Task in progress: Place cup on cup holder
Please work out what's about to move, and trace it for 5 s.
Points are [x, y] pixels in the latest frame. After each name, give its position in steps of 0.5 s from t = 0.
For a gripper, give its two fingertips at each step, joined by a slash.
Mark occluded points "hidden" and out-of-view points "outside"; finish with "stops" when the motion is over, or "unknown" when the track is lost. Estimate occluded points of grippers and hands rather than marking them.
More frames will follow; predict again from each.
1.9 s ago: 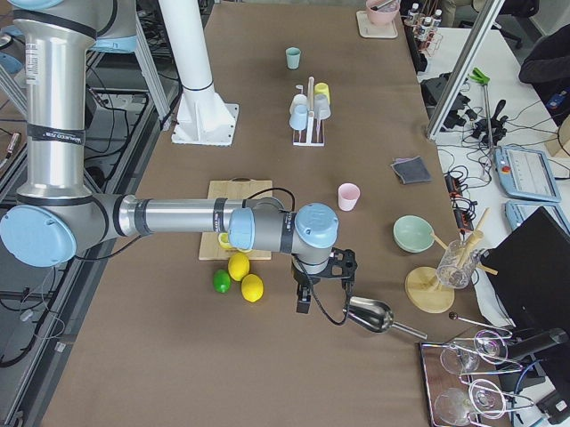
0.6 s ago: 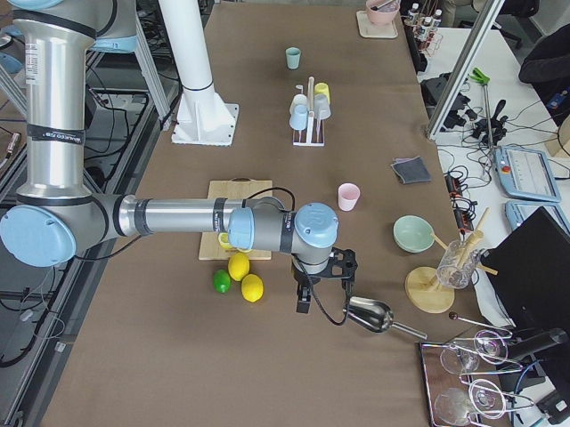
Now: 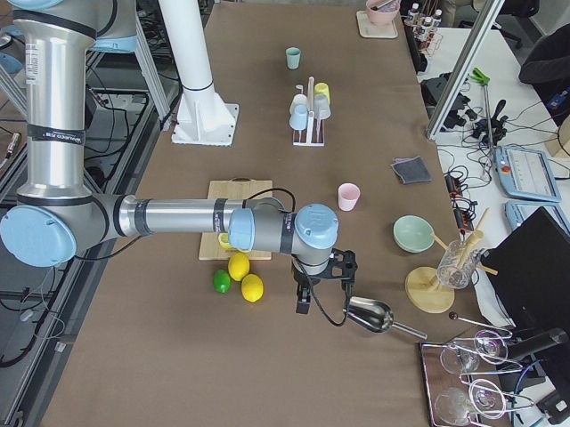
robot's left gripper: outside outside outside outside/[320, 1] [332, 5]/[329, 14] [338, 16]/[336, 24] [334, 36]/[331, 44] [326, 50]/[323, 58] [322, 49]/[320, 57] [316, 53]/[314, 61] [312, 49]/[309, 57]
robot's right gripper: [306, 275]/[302, 307] [305, 276]/[302, 307] [314, 267]/[312, 298] [341, 243]/[344, 273] [354, 198]/[358, 223] [363, 191]/[368, 214] [377, 180]/[383, 202] [387, 185]/[395, 205] [384, 182]/[391, 202] [373, 187]/[380, 206] [370, 185]/[377, 204]

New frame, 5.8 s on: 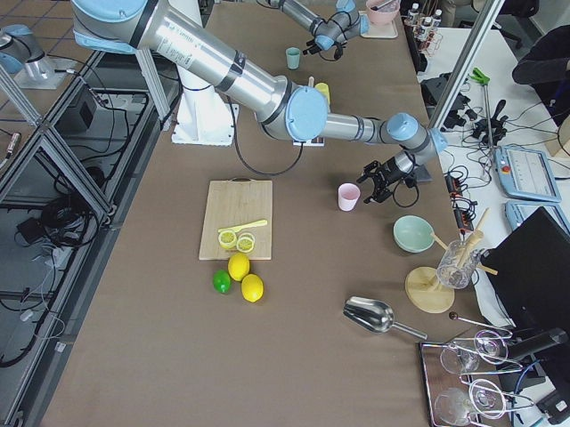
pink cup: [348, 197] [348, 197] [348, 197] [348, 197] [348, 197] [348, 197] [348, 197] [347, 196] [348, 195] [348, 193] [365, 179]
robot's left gripper: [306, 45]/[303, 53] [303, 46]/[299, 53] [298, 47]/[292, 55] [299, 45]/[292, 52] [300, 47]/[293, 55] [299, 50]/[292, 58] [298, 51]/[291, 59] stops
robot's right gripper: [357, 183]/[363, 202] [353, 189]/[361, 208] [350, 189]/[358, 207] [348, 189]/[356, 208] [346, 189]/[354, 208] [343, 190]/[351, 208] [341, 191]/[349, 209] [339, 192]/[348, 210] [339, 191]/[348, 208] [342, 190]/[349, 203] [352, 178]/[360, 191]

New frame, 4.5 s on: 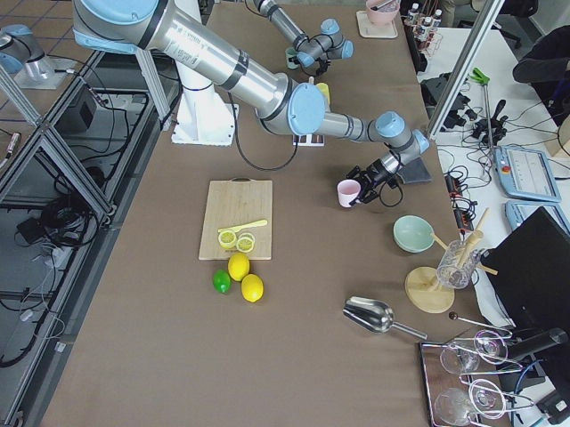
pink cup: [348, 193] [367, 177] [380, 167] [383, 167] [381, 176] hidden hidden hidden hidden hidden [366, 171]
mint green cup: [293, 58] [295, 56] [302, 54] [318, 52] [327, 51] [332, 45] [336, 34] [340, 24] [323, 39] [305, 54] [296, 60]
robot's left gripper: [296, 52]/[289, 59] [295, 54]/[289, 59] [303, 47]/[297, 52] [318, 44]/[311, 49] [331, 48]/[324, 54] [334, 43]/[325, 47] [343, 31]/[333, 37] [346, 20]/[337, 27] [329, 36]/[319, 42] [309, 54]/[299, 59] [300, 58]/[291, 65]
robot's right gripper: [342, 189]/[350, 202] [354, 176]/[362, 189] [378, 165]/[385, 178] [383, 163]/[387, 176] [379, 177]/[383, 190] [381, 181]/[384, 195] [383, 177]/[385, 193] [383, 172]/[386, 189] [376, 168]/[381, 185] [367, 165]/[374, 182] [364, 159]/[370, 177]

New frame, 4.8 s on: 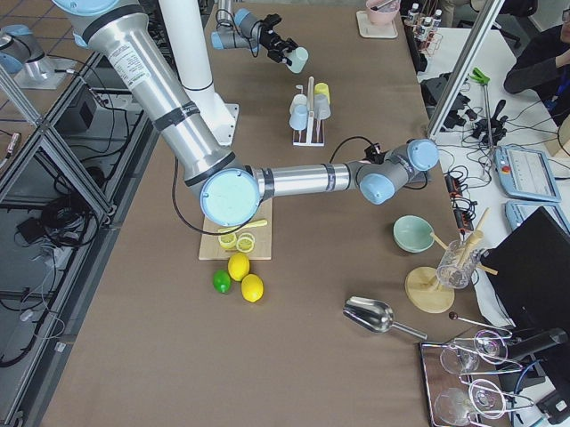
pink cup: [368, 172] [363, 171] [358, 167] [355, 162] [353, 159] [354, 162] [355, 164] [355, 164] hidden hidden [380, 152]
mint green cup: [297, 60] [294, 62] [297, 64] [301, 66] [304, 69] [305, 72] [307, 75] [303, 90] stops
robot's left gripper: [302, 57]/[293, 64] [298, 60]/[290, 68] [301, 61]/[293, 68] [304, 64]/[297, 72] [308, 66]/[301, 75] [310, 69]/[303, 77] [310, 74]/[303, 82] [310, 72]/[302, 82] [311, 67]/[302, 78] [314, 49]/[304, 59] [336, 37]/[327, 49]
robot's right gripper: [365, 161]/[371, 178] [363, 158]/[369, 176] [359, 154]/[364, 172] [355, 146]/[359, 165] [351, 144]/[356, 162] [352, 148]/[358, 165] [354, 149]/[361, 166] [353, 148]/[360, 165] [367, 144]/[375, 161] [375, 142]/[385, 157] [378, 141]/[391, 153]

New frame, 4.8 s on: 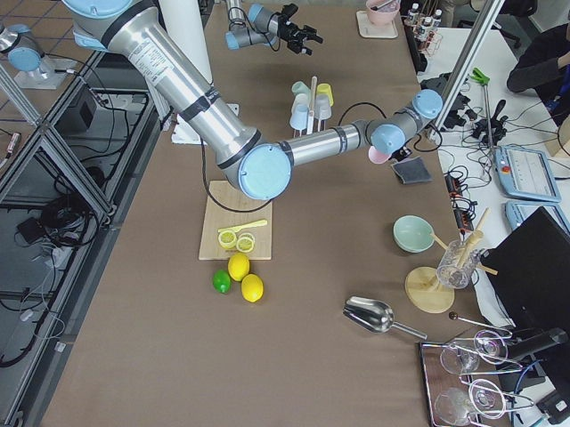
pink cup: [380, 152] hidden hidden hidden hidden [353, 94] [353, 93] [353, 90] [344, 88] [336, 88] [332, 90]
robot's left gripper: [326, 40]/[316, 52] [351, 33]/[342, 45] [359, 19]/[354, 29] outside/[351, 5] outside outside stops
robot's right gripper: [378, 144]/[390, 157] [375, 134]/[388, 144] [363, 127]/[375, 138] [348, 114]/[358, 127] [346, 100]/[356, 114] [347, 89]/[358, 101] [344, 88]/[358, 97] [346, 85]/[361, 92] [341, 81]/[356, 88] [328, 81]/[343, 88] [324, 83]/[339, 90]

